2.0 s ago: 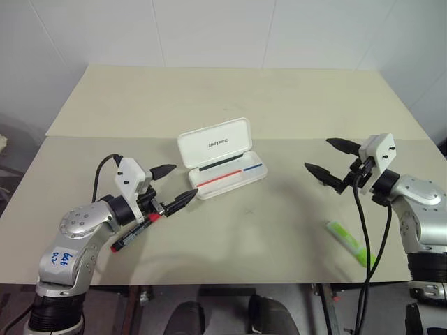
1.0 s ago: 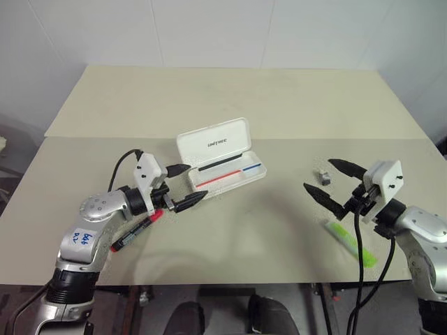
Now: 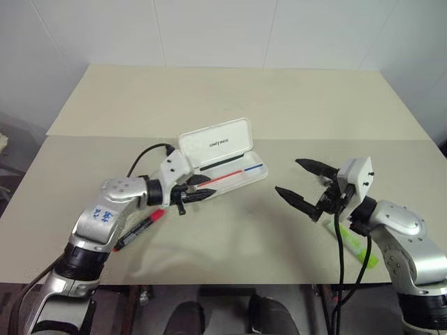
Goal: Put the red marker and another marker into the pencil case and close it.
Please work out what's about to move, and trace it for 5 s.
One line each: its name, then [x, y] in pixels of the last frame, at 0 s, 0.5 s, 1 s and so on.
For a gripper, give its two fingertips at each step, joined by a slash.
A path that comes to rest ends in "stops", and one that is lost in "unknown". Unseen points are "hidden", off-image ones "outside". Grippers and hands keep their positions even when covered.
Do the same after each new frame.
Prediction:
white pencil case: [222, 159] [222, 159] [223, 160] [233, 166] [253, 184] [252, 188] stops
left gripper: [211, 179]/[217, 191] [211, 189]/[216, 199] [214, 193]/[218, 202] [217, 199]/[219, 204] [232, 216]/[233, 220] [227, 216]/[228, 234] [229, 209]/[233, 238] [209, 200]/[218, 228] [160, 193]/[178, 217] [121, 223]/[143, 242] [129, 225]/[148, 240]
right gripper: [295, 160]/[275, 186] [295, 160]/[276, 186] [294, 158]/[276, 184] [293, 154]/[276, 182] [295, 161]/[279, 188] [298, 161]/[281, 189] [290, 156]/[275, 184] [279, 160]/[269, 190] [259, 172]/[261, 209] [255, 166]/[259, 203] [254, 165]/[256, 202]

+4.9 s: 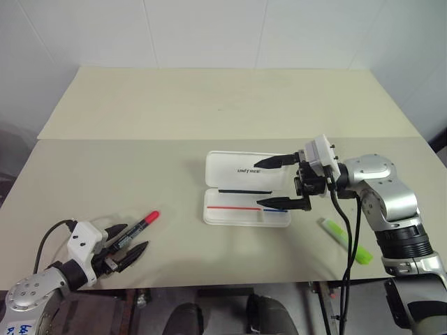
black marker with red cap: [134, 232] [134, 230] [147, 217] [185, 195] [218, 195] [238, 198] [244, 199] [244, 197] stops
left gripper: [128, 225]/[149, 241] [134, 224]/[146, 234] [152, 211]/[158, 217] [191, 189]/[196, 199] [222, 191]/[225, 200] [241, 193]/[243, 203] [249, 189]/[252, 211] [239, 182]/[244, 214] [200, 182]/[211, 217] [196, 179]/[208, 216] [199, 177]/[210, 215]
right gripper: [254, 165]/[256, 202] [254, 165]/[256, 201] [261, 164]/[261, 199] [281, 163]/[278, 197] [299, 167]/[291, 200] [305, 172]/[294, 204] [305, 173]/[292, 205] [309, 175]/[295, 205] [319, 182]/[305, 208] [341, 207]/[325, 229] [360, 232]/[342, 251]

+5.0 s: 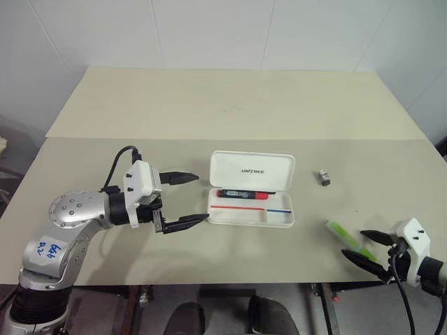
green highlighter: [352, 244] [348, 242] [322, 206] [262, 193] [235, 201] [229, 208] [230, 204] [232, 209] [235, 212] [235, 217] [235, 218]
left gripper: [199, 177]/[210, 215] [197, 177]/[207, 214] [186, 178]/[195, 214] [172, 186]/[184, 221] [169, 189]/[183, 223] [169, 188]/[183, 222] [169, 186]/[183, 220] [173, 186]/[186, 219] stops
right gripper: [360, 232]/[342, 251] [352, 235]/[339, 245] [319, 198]/[310, 210] [259, 185]/[257, 200] [233, 193]/[233, 209] [226, 202]/[226, 216] [228, 198]/[226, 212] [229, 202]/[227, 217] [233, 206]/[232, 220] [228, 199]/[228, 227] [258, 168]/[249, 194]

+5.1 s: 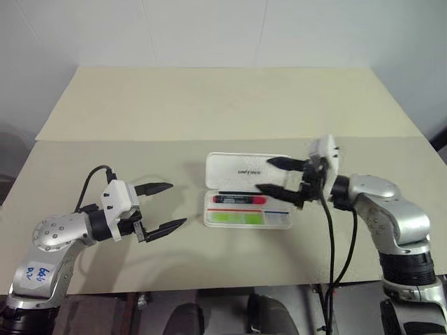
small gray pencil sharpener: hidden [318, 177] [318, 177] [316, 175] [327, 174] [325, 160] [323, 146] [281, 193] [273, 210] [274, 215] [275, 216]
left gripper: [173, 185]/[187, 218] [180, 181]/[193, 215] [184, 179]/[198, 212] [182, 177]/[196, 209] [181, 177]/[196, 210] [182, 176]/[197, 209] [184, 174]/[198, 208] [183, 181]/[196, 215] [185, 183]/[197, 218] [185, 182]/[198, 217] [179, 177]/[192, 210]
right gripper: [266, 161]/[255, 185] [309, 162]/[287, 174] [321, 165]/[298, 168] [318, 163]/[297, 165] [331, 176]/[313, 177] [329, 162]/[316, 164] [327, 147]/[320, 151] [286, 190]/[281, 198] [275, 202]/[273, 216] [275, 201]/[275, 220] [283, 188]/[284, 217]

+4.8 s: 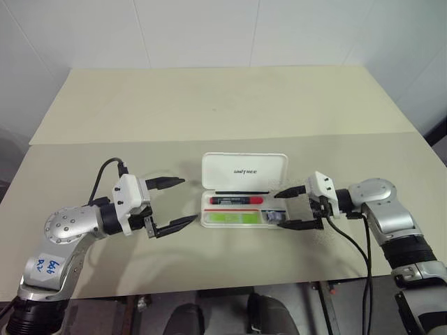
white pencil case: [247, 190] [247, 190] [247, 190] [247, 190] [248, 190] [249, 198] [249, 206] [249, 208] stops
black marker with red cap: [237, 200] [237, 200] [237, 200] [237, 200] [239, 200] [240, 203] [240, 207] [240, 209] hidden hidden hidden
left gripper: [185, 180]/[198, 215] [171, 172]/[185, 203] [164, 173]/[173, 191] [170, 162]/[173, 168] [190, 153]/[192, 155] [212, 165]/[213, 168] [225, 184]/[226, 187] [234, 193]/[235, 195] [240, 205]/[241, 207] [244, 206]/[244, 209] [225, 199]/[226, 202]
right gripper: [274, 197]/[277, 225] [296, 174]/[295, 205] [308, 165]/[307, 197] [305, 169]/[304, 202] [299, 174]/[299, 208] [297, 177]/[295, 211] [301, 182]/[300, 215] [318, 179]/[318, 209] [316, 173]/[316, 204] [308, 174]/[306, 205] [300, 171]/[298, 203]

